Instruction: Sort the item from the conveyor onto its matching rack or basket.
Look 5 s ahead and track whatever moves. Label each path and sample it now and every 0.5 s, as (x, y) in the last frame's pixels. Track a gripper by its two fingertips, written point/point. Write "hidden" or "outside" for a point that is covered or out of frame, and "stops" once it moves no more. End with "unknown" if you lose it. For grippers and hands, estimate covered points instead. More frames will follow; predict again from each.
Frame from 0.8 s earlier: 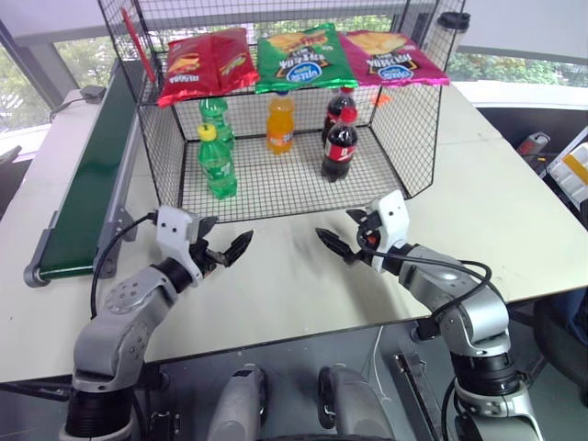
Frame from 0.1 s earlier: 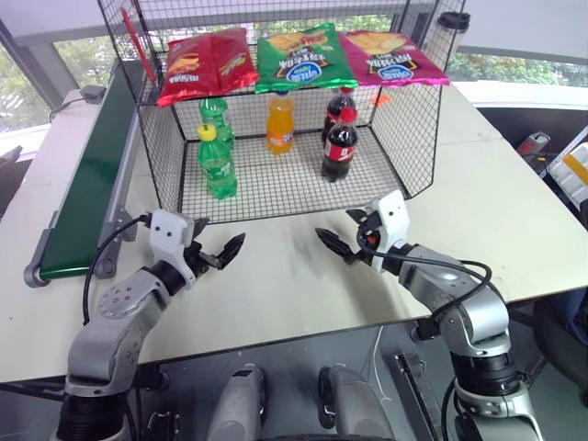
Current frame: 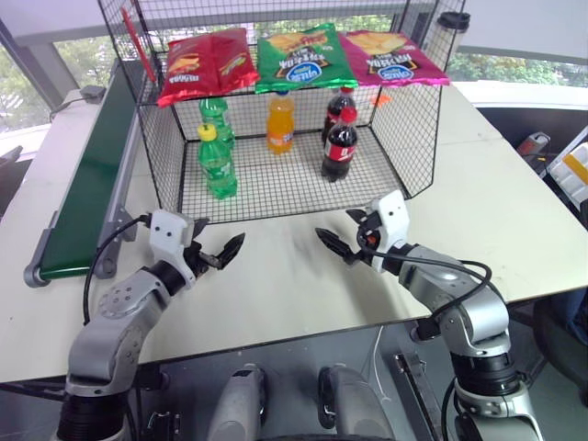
orange soda bottle with blue cap: hidden hidden (102, 57) (104, 68) (100, 89) (85, 115) (68, 149) (47, 192) (44, 206) (91, 183) (189, 195)
left gripper: (210, 218)/(245, 232) (211, 217)/(247, 231) (184, 210)/(223, 224) (163, 203)/(204, 216) (115, 198)/(161, 207) (73, 210)/(121, 212) (49, 224)/(100, 222) (45, 227)/(101, 222) (55, 226)/(110, 218) (107, 202)/(153, 207) (201, 211)/(232, 232)
right gripper: (315, 228)/(345, 210) (315, 228)/(345, 210) (309, 236)/(336, 214) (295, 252)/(315, 218) (284, 260)/(300, 217) (278, 263)/(290, 215) (275, 268)/(284, 217) (276, 267)/(285, 218) (277, 265)/(287, 217) (277, 263)/(287, 215) (278, 255)/(290, 209)

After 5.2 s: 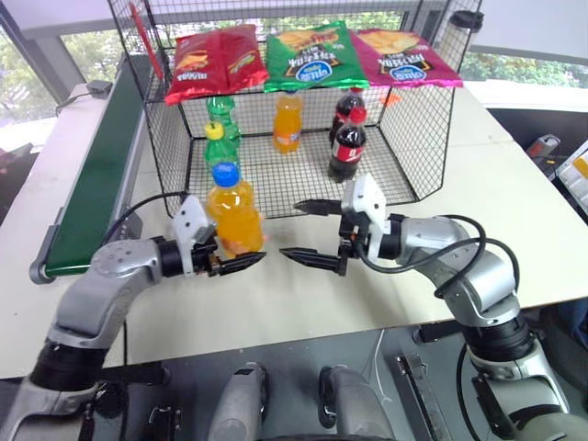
orange soda bottle with blue cap: (234, 213) (268, 219) (285, 220) (286, 213) (288, 210) (289, 204) (292, 184) (294, 159) (294, 161) (299, 162) (300, 162)
left gripper: (243, 226)/(266, 253) (278, 232)/(296, 260) (292, 232)/(310, 259) (291, 224)/(312, 255) (279, 216)/(304, 252) (257, 211)/(280, 245) (237, 203)/(264, 232) (226, 192)/(259, 217) (224, 190)/(259, 213) (228, 191)/(263, 215) (231, 193)/(266, 216)
right gripper: (279, 250)/(293, 206) (275, 232)/(293, 192) (269, 228)/(288, 187) (272, 220)/(291, 190) (274, 215)/(293, 187) (277, 208)/(294, 183) (281, 186)/(300, 166) (282, 158)/(306, 143) (282, 160)/(307, 147) (277, 154)/(313, 140) (299, 171)/(331, 154)

